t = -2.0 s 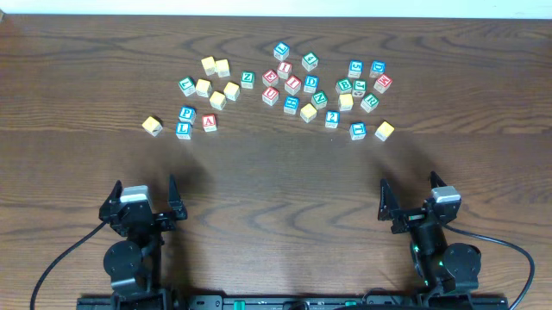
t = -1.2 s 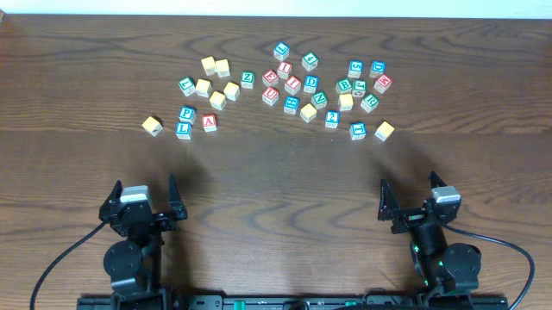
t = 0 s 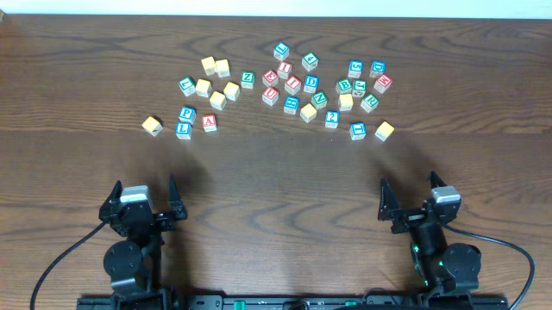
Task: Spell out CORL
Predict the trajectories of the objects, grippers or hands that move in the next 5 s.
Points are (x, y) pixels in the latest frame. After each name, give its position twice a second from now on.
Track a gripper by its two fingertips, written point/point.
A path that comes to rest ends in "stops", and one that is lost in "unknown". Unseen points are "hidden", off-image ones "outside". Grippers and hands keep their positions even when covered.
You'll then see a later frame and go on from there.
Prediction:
robot's left gripper: (122, 183)/(170, 176) (122, 183)/(170, 176) (123, 181)/(171, 176) (117, 171)/(168, 166) (113, 130)/(164, 127) (117, 86)/(166, 82) (106, 59)/(157, 57) (115, 69)/(163, 65) (124, 63)/(172, 60) (158, 58)/(206, 57) (201, 56)/(228, 61)
robot's right gripper: (384, 180)/(428, 173) (384, 180)/(428, 173) (384, 180)/(428, 173) (384, 180)/(428, 173) (384, 180)/(428, 173) (384, 180)/(428, 173) (384, 180)/(428, 173) (382, 180)/(424, 173) (380, 152)/(422, 147) (375, 92)/(419, 93) (370, 81)/(413, 82)

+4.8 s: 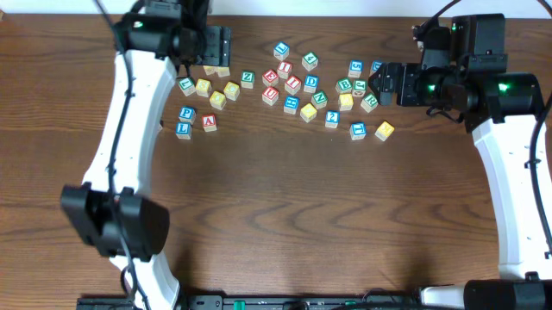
yellow letter block (C): (231, 90) (231, 90) (231, 90) hidden hidden hidden hidden hidden (216, 113) (236, 142) (241, 147)
robot's left gripper: (191, 46)/(225, 50) (207, 60)/(230, 65) (218, 76)/(238, 81) (220, 77)/(239, 81) (222, 85)/(240, 90) (227, 88)/(238, 91) (227, 84)/(236, 86) (204, 62)/(216, 61) (209, 113)/(221, 112) (232, 141)/(242, 140) (235, 146)/(245, 146)

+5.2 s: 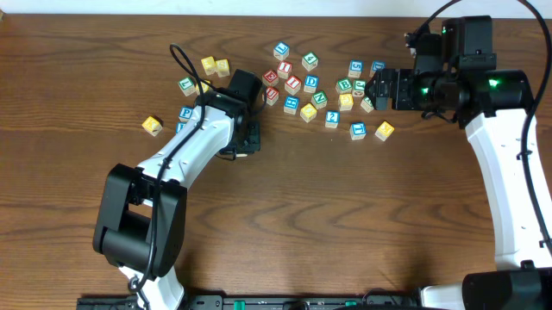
yellow letter block (C): (241, 148) (242, 148) (253, 154) stops
robot's left gripper: (235, 146)/(245, 146) (236, 145)/(246, 145) (248, 152)/(258, 152) (252, 150)/(262, 150) (250, 150)/(264, 151) (251, 152)/(262, 153) (247, 153)/(264, 154) (269, 94)/(287, 100) (302, 104)/(317, 116) stops
robot's right gripper: (366, 89)/(409, 89) (366, 89)/(408, 90) (366, 89)/(408, 90) (366, 90)/(408, 91) (366, 91)/(408, 91) (366, 92)/(408, 92) (366, 92)/(408, 93) (366, 93)/(408, 93) (369, 98)/(412, 99) stops

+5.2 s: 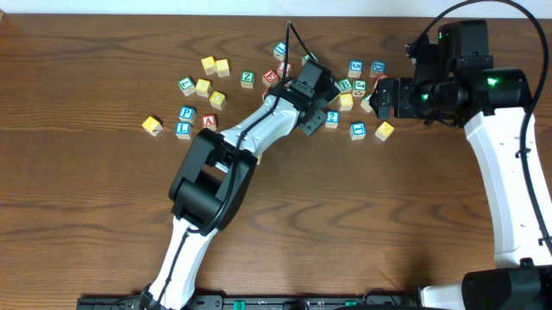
robot's left gripper: (305, 108)/(314, 117) (297, 102)/(307, 108) (276, 133)/(287, 134) (262, 131)/(272, 131) (183, 88)/(194, 85) (173, 88)/(183, 84) stops
robot's right gripper: (371, 101)/(415, 102) (371, 100)/(415, 101) (372, 100)/(415, 100) (372, 99)/(403, 100) (285, 125)/(309, 120) (284, 148)/(284, 148) (281, 162)/(281, 162) (282, 162)/(282, 162) (281, 176)/(281, 176) (295, 169)/(295, 169) (306, 152)/(306, 152)

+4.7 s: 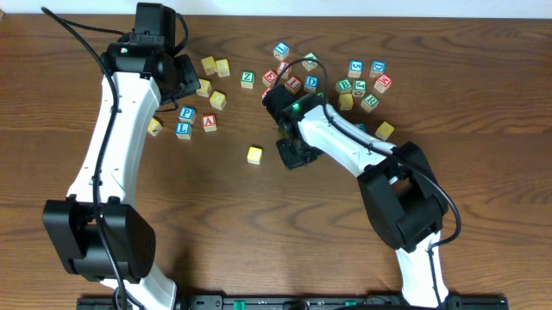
yellow letter block (O): hidden hidden hidden hidden (289, 146) (289, 146) (289, 146) (294, 148) (299, 151) stops
robot's right gripper: (302, 159)/(302, 159) (301, 142)/(301, 142) (297, 144)/(297, 144) (298, 147)/(298, 147) (316, 149)/(316, 149) (297, 140)/(297, 140) (292, 140)/(292, 140) (293, 142)/(293, 142) (310, 152)/(310, 152) (312, 137)/(313, 137) (303, 134)/(303, 134)

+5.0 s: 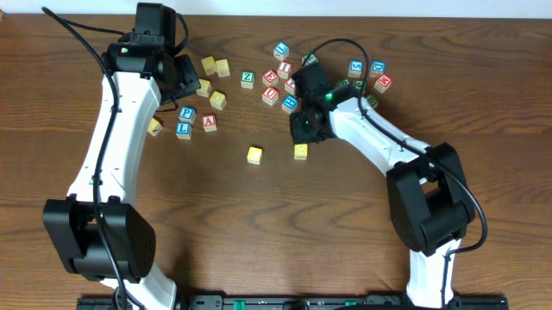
yellow letter block (O): (300, 152) (301, 154) (296, 162) (285, 163) (280, 164) (274, 163) (271, 162) stops
robot's right gripper: (303, 134)/(303, 134) (303, 141)/(303, 141) (303, 159)/(303, 159) (291, 158)/(291, 158) (291, 166)/(291, 166) (281, 162)/(281, 162) (278, 158)/(278, 158) (284, 151)/(284, 151) (317, 101)/(340, 100) (357, 79)/(384, 82) (367, 63)/(394, 74)

